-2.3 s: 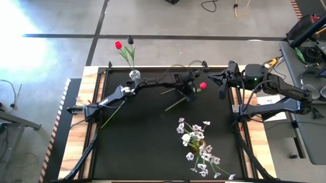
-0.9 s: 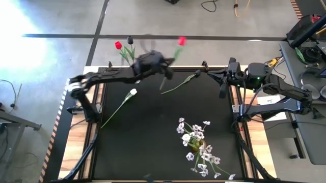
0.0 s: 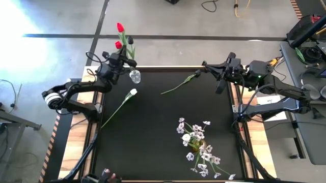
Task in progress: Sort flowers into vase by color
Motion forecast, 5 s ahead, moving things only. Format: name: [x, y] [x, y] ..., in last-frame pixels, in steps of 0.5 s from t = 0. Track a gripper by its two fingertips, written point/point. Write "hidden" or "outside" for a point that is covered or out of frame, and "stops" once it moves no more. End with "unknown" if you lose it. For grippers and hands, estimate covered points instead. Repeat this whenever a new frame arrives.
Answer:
red tulip: [124, 45] [126, 47] [131, 52] [137, 59] stops
white tulip: [120, 106] [120, 106] [120, 106] [120, 106] [120, 106] [120, 106] [120, 106] [120, 106] [129, 102] [155, 72] [179, 68]
left gripper: [124, 45]/[126, 46] [126, 46]/[128, 47] [130, 52]/[132, 53] [133, 54]/[137, 58] [129, 56]/[135, 60] [127, 80]/[133, 85] [124, 95]/[130, 100] [126, 98]/[129, 100] [134, 93]/[136, 95] [155, 68]/[155, 70] [179, 65]/[179, 67]
right gripper: [205, 65]/[205, 67] [203, 66]/[203, 67] [202, 66]/[202, 67] [202, 66]/[202, 67] [200, 68]/[200, 69] [196, 72]/[196, 73] [196, 72]/[196, 73] [196, 72]/[197, 75] [197, 73]/[198, 78] [196, 85]/[197, 87] [200, 80]/[199, 84]

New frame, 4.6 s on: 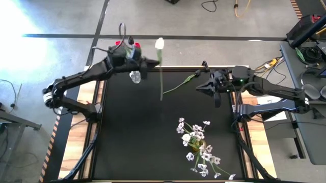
white tulip: [160, 65] [184, 69] [208, 73] [216, 72] [219, 90] [219, 104] [213, 113] [208, 118] [206, 120] [203, 123] [199, 129]
left gripper: [159, 62]/[159, 64] [184, 66]/[184, 68] [208, 70]/[208, 72] [213, 68]/[212, 71] [197, 65]/[196, 71] [196, 74]/[195, 77] [182, 75]/[181, 76] [172, 74]/[172, 75] stops
right gripper: [196, 87]/[196, 89] [201, 78]/[200, 82] [206, 69]/[204, 75] [214, 72]/[213, 74] [216, 90]/[216, 92] [216, 106]/[217, 108] [211, 115]/[212, 117] [207, 120]/[207, 122] [205, 123]/[205, 125] [202, 124]/[202, 126] [198, 129]/[199, 131]

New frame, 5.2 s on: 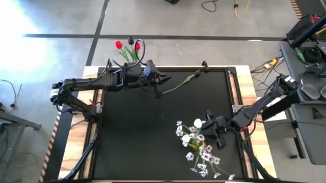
left gripper: [172, 76]/[172, 78] [172, 78]/[171, 79] [172, 79]/[171, 81] [177, 79]/[177, 82] [184, 79]/[185, 84] [183, 80]/[185, 84] [183, 82]/[185, 85] [182, 82]/[184, 85] [180, 80]/[182, 83] [176, 75]/[178, 77] [176, 71]/[178, 73]
right gripper: [197, 131]/[198, 134] [199, 128]/[201, 135] [200, 125]/[203, 135] [207, 116]/[211, 125] [217, 106]/[219, 111] [218, 102]/[220, 105] [219, 97]/[220, 99] [219, 94]/[220, 96] [217, 95]/[218, 97] [217, 93]/[217, 95] [210, 82]/[211, 85]

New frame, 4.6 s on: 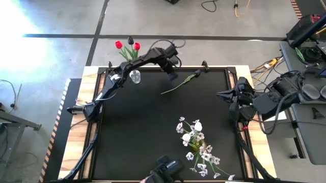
black tulip: [183, 83] [183, 83] [183, 83] [183, 83] [183, 83] [183, 83] [183, 83] [183, 83] [182, 83] [181, 81] [182, 75]
left gripper: [175, 74]/[177, 76] [176, 71]/[178, 73] [175, 68]/[177, 70] [168, 65]/[168, 68] [156, 65]/[155, 67] [148, 63]/[147, 65] [146, 63]/[146, 64] [146, 64]/[146, 66] stops
right gripper: [216, 93]/[216, 95] [209, 79]/[209, 82] [202, 71]/[204, 74] [198, 71]/[201, 75] [194, 73]/[198, 78] [192, 76]/[197, 81] [190, 77]/[194, 83] [192, 77]/[194, 81] [192, 77]/[193, 79] [190, 75]/[191, 77] [190, 68]/[191, 70]

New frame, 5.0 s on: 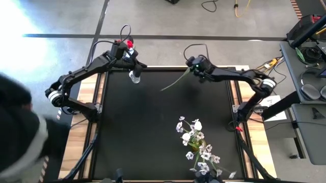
black tulip: [182, 75] [191, 60] [176, 50] [156, 49] [143, 52] [133, 54] [132, 55] [133, 58] [133, 60] [135, 64] [137, 68]
left gripper: [147, 66]/[147, 67] [146, 62]/[145, 63] [138, 62]/[138, 63] [131, 62]/[130, 64] [126, 62]/[126, 64] [122, 62]/[122, 64] stops
right gripper: [190, 68]/[191, 70] [196, 52]/[196, 54] [178, 43]/[178, 45] [157, 43]/[157, 45] [143, 45]/[143, 47] [132, 47]/[132, 49] [132, 48]/[132, 50] [132, 52]/[132, 54] [132, 53]/[132, 55] [133, 56]/[131, 59] [133, 58]/[130, 62]

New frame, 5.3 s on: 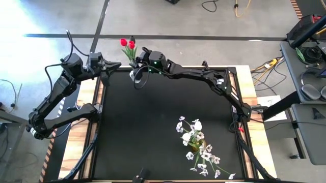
left gripper: [121, 63]/[121, 65] [121, 63]/[121, 65] [122, 63]/[122, 64] [130, 64]/[129, 66] [143, 76]/[143, 77] [146, 84]/[145, 85] [141, 92]/[141, 94] [134, 96]/[133, 97] [129, 94]/[128, 96] [130, 95]/[129, 96] [131, 96]/[130, 98]
right gripper: [133, 59]/[129, 64] [136, 56]/[131, 62] [139, 52]/[134, 59] [149, 50]/[146, 57] [168, 65]/[168, 66] [190, 77]/[190, 78] [200, 88]/[200, 89] [206, 95]/[206, 96] [207, 94]/[207, 96] stops

